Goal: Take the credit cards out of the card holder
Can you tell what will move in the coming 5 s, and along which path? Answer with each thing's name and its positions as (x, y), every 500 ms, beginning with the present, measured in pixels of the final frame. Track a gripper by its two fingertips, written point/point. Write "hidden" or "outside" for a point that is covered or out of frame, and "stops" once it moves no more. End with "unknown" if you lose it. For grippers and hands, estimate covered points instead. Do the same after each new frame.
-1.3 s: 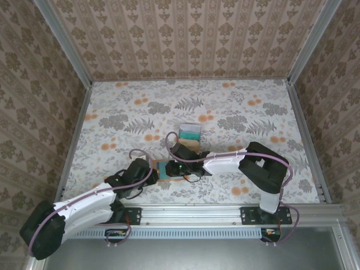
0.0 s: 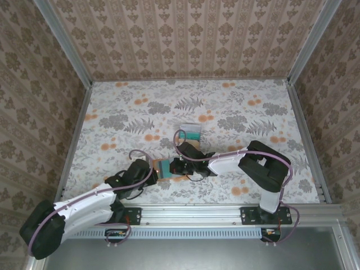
teal credit card: (165, 169) (164, 169) (164, 169) (177, 163) (182, 155) (185, 145) hidden (188, 136) stops
robot's left gripper: (155, 175)/(155, 175) (155, 175)/(155, 175) (155, 175)/(155, 175) (155, 175)/(155, 175) (151, 176)/(157, 174) (147, 173)/(163, 170) (140, 171)/(157, 169) (137, 169)/(153, 167) (137, 169)/(153, 168) (138, 170)/(154, 168) (136, 166)/(155, 163)
robot's right gripper: (170, 170)/(171, 170) (168, 170)/(171, 170) (169, 170)/(169, 170) (180, 164)/(181, 164) (186, 156)/(187, 156) (192, 145)/(192, 145) (191, 138)/(192, 137) (193, 135)/(193, 134) (192, 137)/(192, 137) (193, 133)/(196, 125) (202, 122)/(220, 111)

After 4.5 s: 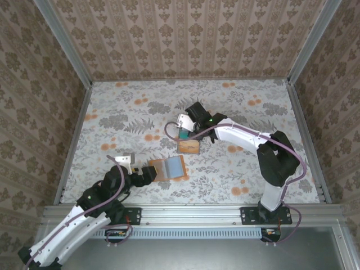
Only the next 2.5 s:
robot's left gripper: (137, 170)/(154, 168) (136, 165)/(155, 163) (118, 138)/(140, 132) (89, 133)/(110, 126) (97, 137)/(116, 132) (105, 131)/(125, 129)
robot's right gripper: (193, 133)/(196, 125) (202, 123)/(221, 112) (230, 125)/(251, 123) (247, 120)/(268, 123) (245, 123)/(265, 125) (244, 123)/(264, 125)

